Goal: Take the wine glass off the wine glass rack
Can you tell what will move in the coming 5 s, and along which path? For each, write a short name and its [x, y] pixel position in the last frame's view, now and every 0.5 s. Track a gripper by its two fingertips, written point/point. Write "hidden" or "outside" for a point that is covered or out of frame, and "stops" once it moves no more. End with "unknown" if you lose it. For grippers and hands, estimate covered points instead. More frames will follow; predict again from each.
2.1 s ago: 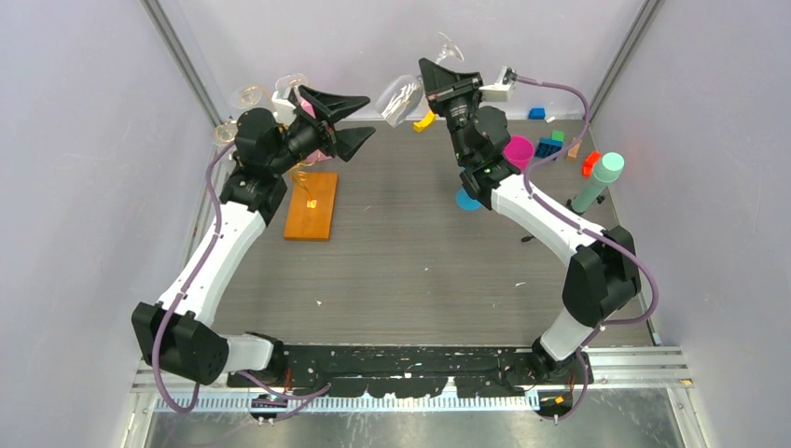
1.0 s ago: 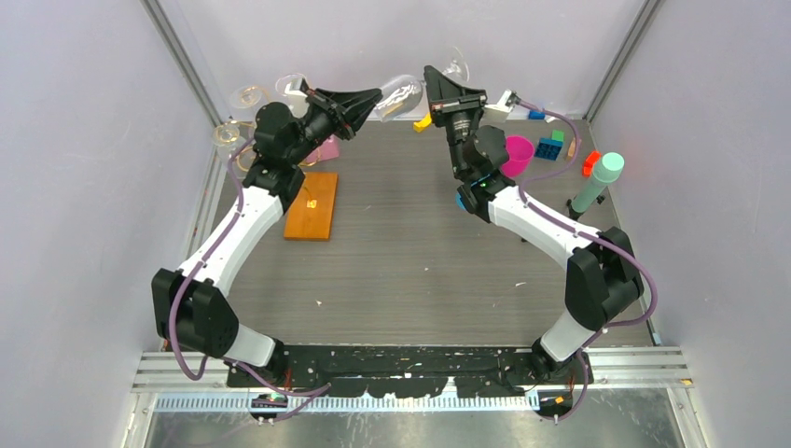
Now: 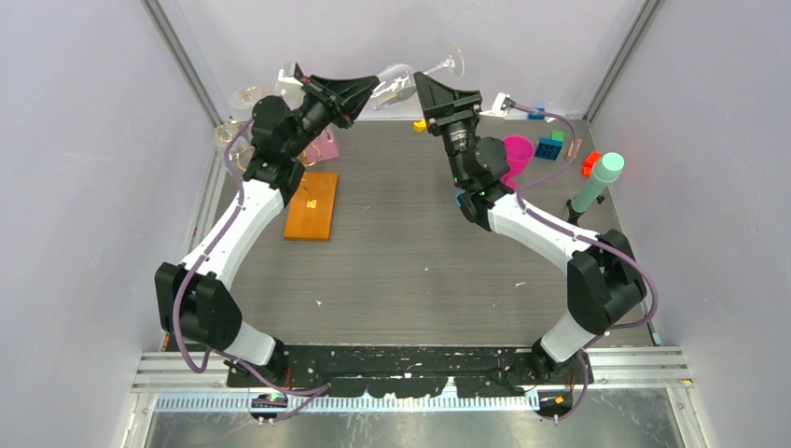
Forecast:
clear wine glass: [409, 82] [396, 98] [398, 142] [411, 191] [418, 185] [425, 184] [429, 180] stops
robot's left gripper: [375, 79]/[375, 78] [374, 72]/[374, 71] [393, 138]/[394, 138] [419, 181]/[420, 181] [429, 174]/[430, 175] [433, 177]/[436, 179] [433, 163]/[447, 169] [410, 124]/[440, 132] [275, 76]/[316, 71] [180, 151]/[192, 120] [204, 147]/[208, 125]
robot's right gripper: [417, 74]/[420, 88] [431, 97]/[445, 109] [456, 128]/[483, 140] [465, 139]/[493, 150] [467, 148]/[493, 158] [467, 151]/[493, 161] [465, 149]/[490, 159] [463, 137]/[488, 147] [452, 139]/[476, 148] stops

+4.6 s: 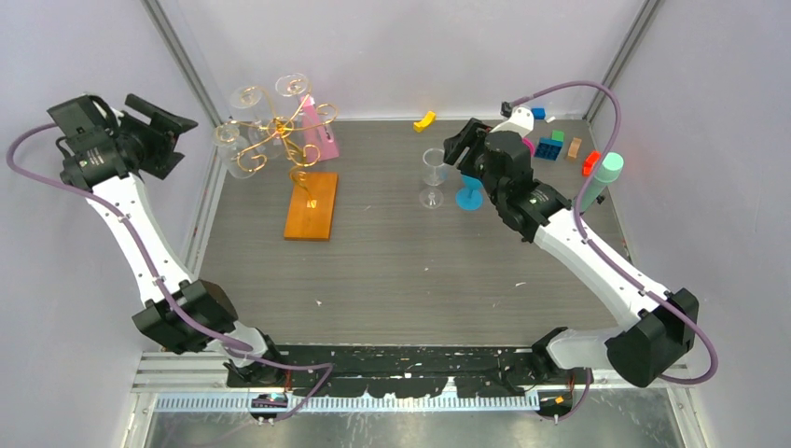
clear patterned wine glass: [231, 150] [231, 150] [232, 150] [234, 151] [230, 153] [222, 144] [222, 141] [219, 136] [219, 129] [222, 123] [229, 128]
robot's left gripper: [183, 152]/[194, 122] [206, 147]/[209, 125] [215, 139]/[217, 125] [217, 135]/[217, 133] [215, 131]/[215, 129] [206, 117]/[206, 116] [205, 117]/[205, 116] [199, 114]/[199, 113] [196, 113]/[195, 112] [206, 105]/[206, 104] [212, 107]/[211, 106]

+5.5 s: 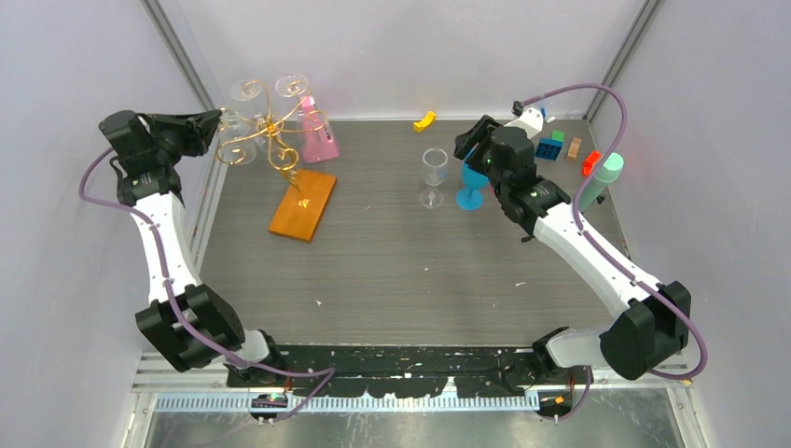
clear patterned wine glass: [236, 137] [234, 152] [213, 152] [206, 140] [218, 111] [283, 73] [352, 43] [384, 31] [404, 39] [411, 40] [420, 48]
robot's left gripper: [217, 113]/[217, 112] [217, 129]/[217, 128] [200, 128]/[200, 127] [192, 121]/[192, 120] [204, 86]/[205, 85] [270, 44]/[270, 43] [340, 15]/[340, 14] [354, 0]/outside [378, 12]/[377, 11] [381, 19]/[369, 5] [391, 48]/[379, 16]
robot's right gripper: [459, 139]/[480, 149] [459, 139]/[480, 149] [459, 139]/[479, 149] [459, 139]/[479, 149] [458, 139]/[478, 149] [451, 138]/[472, 148] [426, 101]/[441, 113] [419, 63]/[419, 72] [422, 51]/[415, 54] [421, 48]/[421, 48] [429, 43]/[429, 44]

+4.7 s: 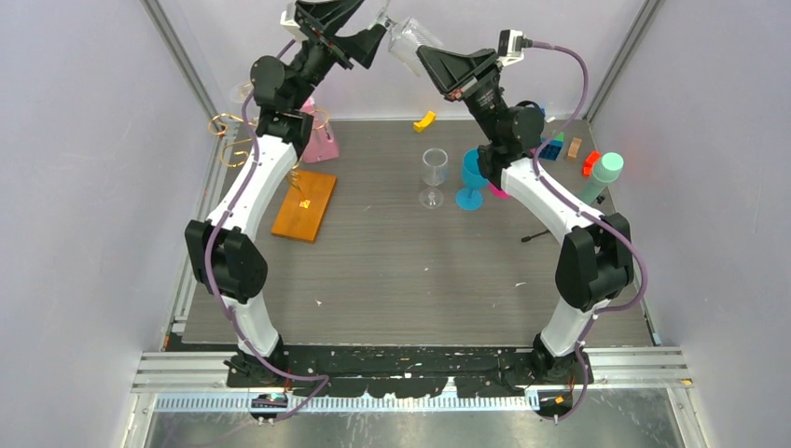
clear patterned wine glass: [409, 41] [430, 53] [395, 110] [386, 165] [392, 197] [398, 195] stops
robot's left gripper: [387, 22]/outside [376, 78]/[371, 50] [301, 64]/[316, 45] [252, 83]/[279, 62] [244, 94]/[272, 73] [236, 95]/[265, 73] [230, 96]/[259, 73] [212, 96]/[228, 79] [222, 107]/[234, 89] [235, 96]/[240, 83] [238, 87]/[238, 86]
robot's right gripper: [420, 48]/[420, 48] [439, 56]/[439, 57] [413, 101]/[414, 101] [374, 185]/[376, 184] [381, 201]/[383, 200] [389, 199]/[390, 198] [386, 187]/[399, 182] [380, 155]/[393, 151] [390, 167]/[403, 164] stops

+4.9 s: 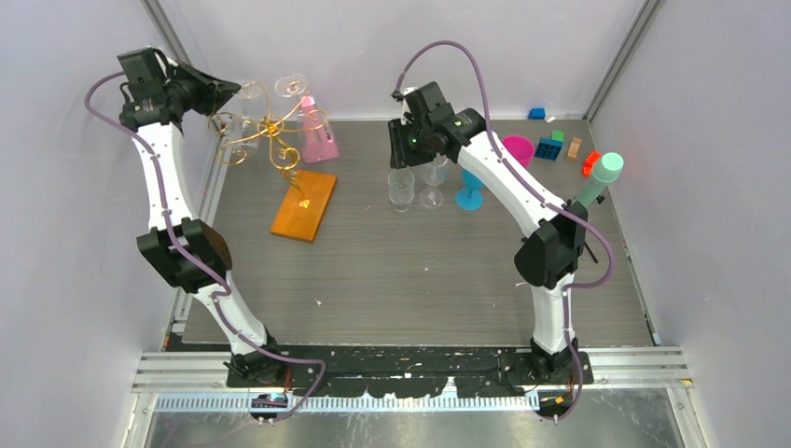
tall clear wine glass: [246, 121] [249, 107] [253, 94] [257, 91] [243, 100] [218, 90] [214, 50] [281, 30] [373, 47] [415, 118] [416, 122]
robot's left gripper: [239, 88]/[239, 87] [238, 85]/[238, 84] [235, 65]/[235, 65] [242, 67]/[242, 66] [228, 74]/[228, 73] [200, 68]/[199, 67] [181, 25]/[181, 24] outside [345, 10]/[344, 10] [396, 77]/[396, 76] [394, 84]/[394, 83]
robot's right gripper: [392, 166]/[405, 163] [392, 168]/[404, 165] [392, 168]/[405, 165] [391, 168]/[405, 165] [390, 169]/[406, 166] [388, 166]/[405, 164] [385, 161]/[403, 158] [390, 149]/[408, 146] [405, 143]/[424, 138] [420, 121]/[442, 107] [400, 128]/[417, 111]

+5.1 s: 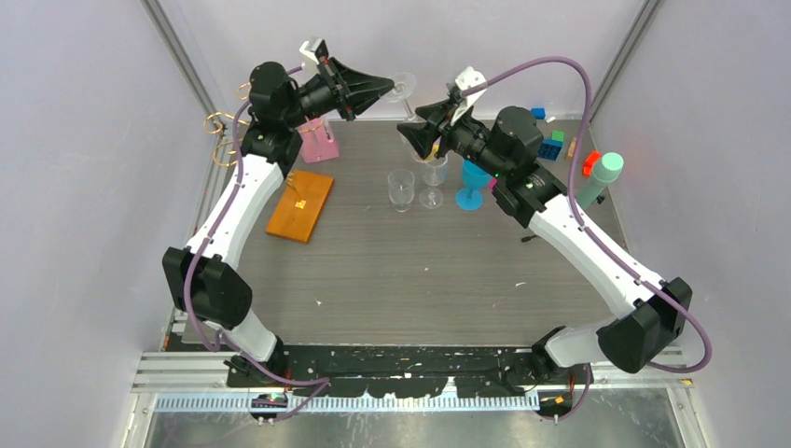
tall clear wine glass: [415, 121] [413, 121] [414, 120] [418, 111] [431, 92] [431, 87] [432, 83] [433, 84] [432, 88] [423, 102] [388, 119]
robot's left gripper: [394, 84]/[393, 83] [392, 84]/[392, 83] [392, 87]/[392, 84] [392, 100]/[390, 74] [386, 115]/[387, 88] [392, 106]/[388, 83] [393, 89]/[388, 77] [397, 90]/[392, 79] [397, 87]/[396, 86] [393, 90]/[393, 89] [368, 115]/[369, 114]
robot's right gripper: [399, 125]/[415, 110] [397, 111]/[405, 103] [396, 107]/[397, 105] [411, 88]/[414, 87] [438, 61]/[441, 62] [445, 52]/[446, 54] [443, 52]/[444, 54] [445, 58]/[445, 59] [442, 63]/[442, 65] [436, 85]/[442, 97] [450, 123]/[468, 124]

